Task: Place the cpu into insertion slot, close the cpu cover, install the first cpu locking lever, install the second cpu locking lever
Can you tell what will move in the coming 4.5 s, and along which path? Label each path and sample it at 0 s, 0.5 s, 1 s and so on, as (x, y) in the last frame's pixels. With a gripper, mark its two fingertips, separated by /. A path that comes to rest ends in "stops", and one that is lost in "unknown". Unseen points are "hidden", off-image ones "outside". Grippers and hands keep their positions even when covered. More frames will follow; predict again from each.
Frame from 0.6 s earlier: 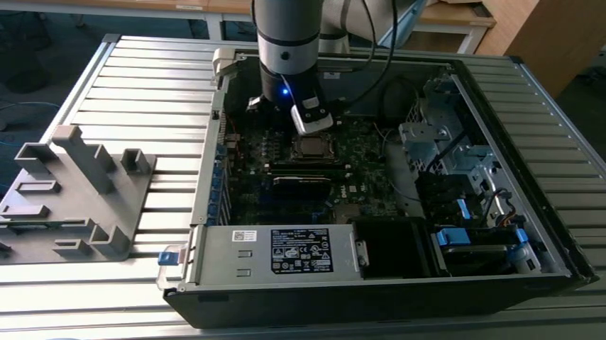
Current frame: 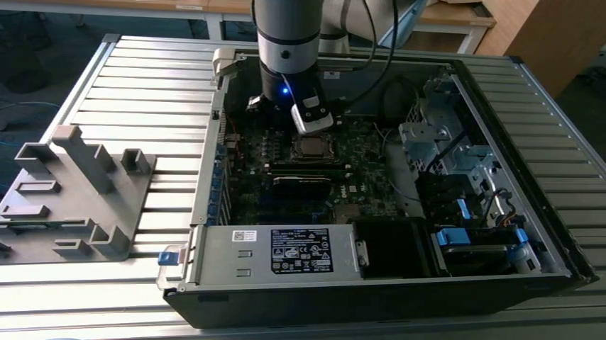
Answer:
metal cpu locking lever: (290, 148) (295, 148) (299, 148) (300, 148) (302, 148) stops
gripper: (292, 144)/(292, 144) (298, 144)/(298, 144) (305, 144)/(305, 144) (306, 144)/(306, 144) (311, 144)/(311, 144) (313, 142)/(313, 142) stops

